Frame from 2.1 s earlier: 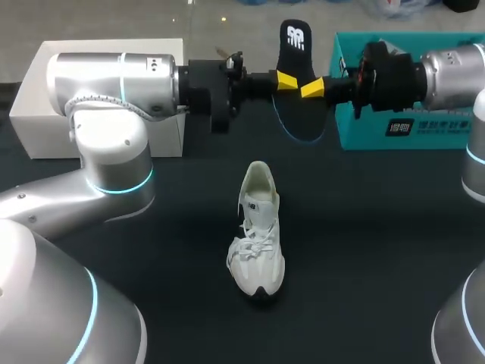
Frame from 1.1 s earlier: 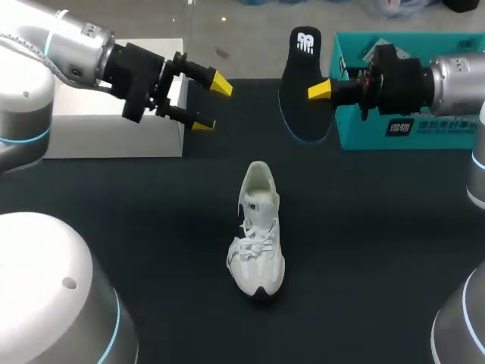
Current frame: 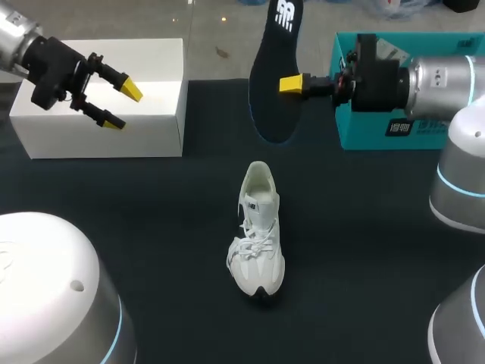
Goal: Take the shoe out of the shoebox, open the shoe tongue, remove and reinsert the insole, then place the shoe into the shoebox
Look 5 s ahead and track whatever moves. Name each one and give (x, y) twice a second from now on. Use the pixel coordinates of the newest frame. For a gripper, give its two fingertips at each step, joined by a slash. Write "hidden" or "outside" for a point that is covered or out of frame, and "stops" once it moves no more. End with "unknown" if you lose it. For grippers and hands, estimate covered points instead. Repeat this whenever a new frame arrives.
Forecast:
black insole: (277, 70) (269, 69) (267, 75) (264, 96) (263, 100) (258, 114) (252, 128) (248, 130) (244, 126) (241, 137) (247, 142)
robot's right gripper: (280, 86)/(280, 87) (271, 86)/(271, 87) (269, 98)/(269, 98) (268, 117)/(268, 117) (267, 119)/(268, 118) (263, 137)/(263, 137) (256, 146)/(256, 145) (250, 157)/(251, 156) (245, 143)/(246, 143) (242, 157)/(242, 156) (248, 155)/(248, 155)

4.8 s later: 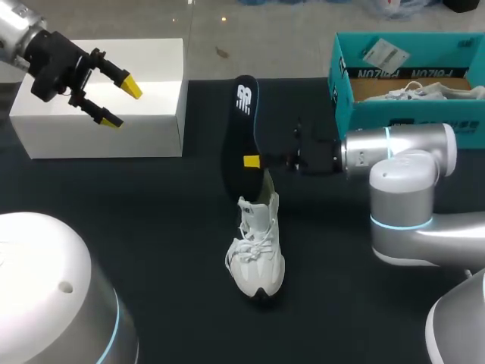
black insole: (243, 141) (254, 143) (264, 145) (269, 143) (273, 139) (274, 136) (268, 131) (263, 130) (265, 143) (264, 141) (264, 154)
robot's right gripper: (244, 162)/(244, 161) (260, 144)/(261, 144) (267, 161)/(268, 161) (264, 170)/(265, 170) (272, 148)/(273, 147) (275, 165)/(275, 165) (270, 154)/(270, 154) (263, 150)/(264, 150) (265, 162)/(266, 162) (266, 160)/(266, 160) (264, 166)/(264, 166)

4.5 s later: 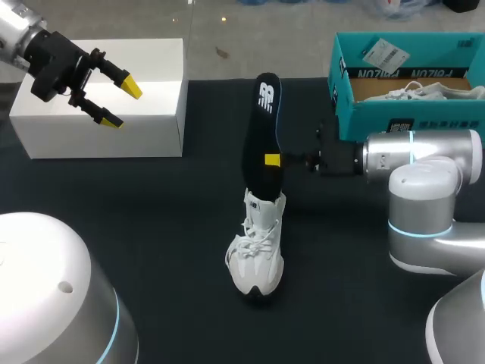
black insole: (264, 141) (264, 154) (264, 167) (264, 173) (264, 173) (263, 177) (262, 187) (261, 198) (261, 198) (260, 204) (259, 215)
robot's right gripper: (266, 160)/(266, 160) (264, 166)/(264, 166) (265, 184)/(265, 184) (262, 189)/(264, 189) (261, 172)/(266, 170) (261, 160)/(261, 159) (263, 177)/(263, 176) (259, 192)/(260, 191) (258, 168)/(263, 162) (258, 164)/(259, 163) (255, 184)/(255, 184)

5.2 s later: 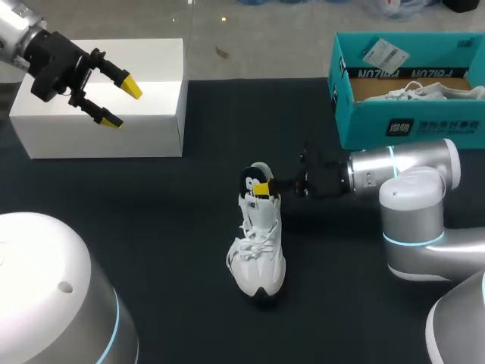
black insole: (258, 221) (259, 221) (259, 225) (258, 230) (259, 231) (261, 227) stops
robot's right gripper: (253, 190)/(254, 190) (250, 182)/(253, 178) (249, 179)/(250, 178) (247, 196)/(247, 195) (244, 195)/(247, 191) (243, 189)/(250, 178) (244, 185)/(251, 174) (244, 178)/(250, 167) (248, 174)/(249, 173) (246, 174)/(246, 174) (241, 176)/(241, 174)

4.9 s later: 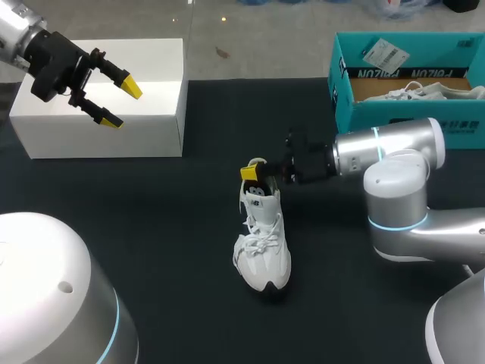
robot's right gripper: (241, 175)/(241, 175) (235, 175)/(237, 167) (237, 161)/(239, 159) (244, 159)/(244, 159) (254, 171)/(255, 171) (256, 174)/(256, 174) (254, 178)/(254, 178) (261, 181)/(261, 181) (262, 182)/(262, 182) (261, 187)/(261, 187) (262, 197)/(262, 197)

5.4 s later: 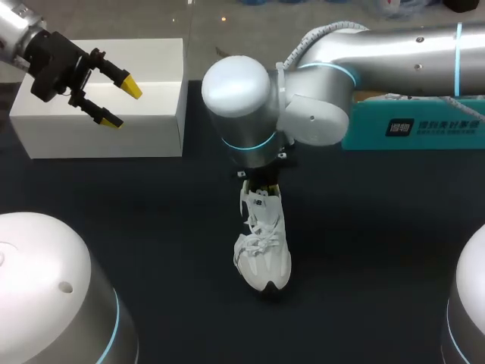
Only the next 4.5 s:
robot's right gripper: (268, 187)/(268, 187) (268, 199)/(268, 199) (260, 190)/(260, 190) (263, 200)/(263, 200) (264, 204)/(264, 204) (265, 216)/(265, 216) (269, 211)/(269, 211) (275, 213)/(275, 213) (266, 213)/(266, 213) (260, 210)/(271, 210)

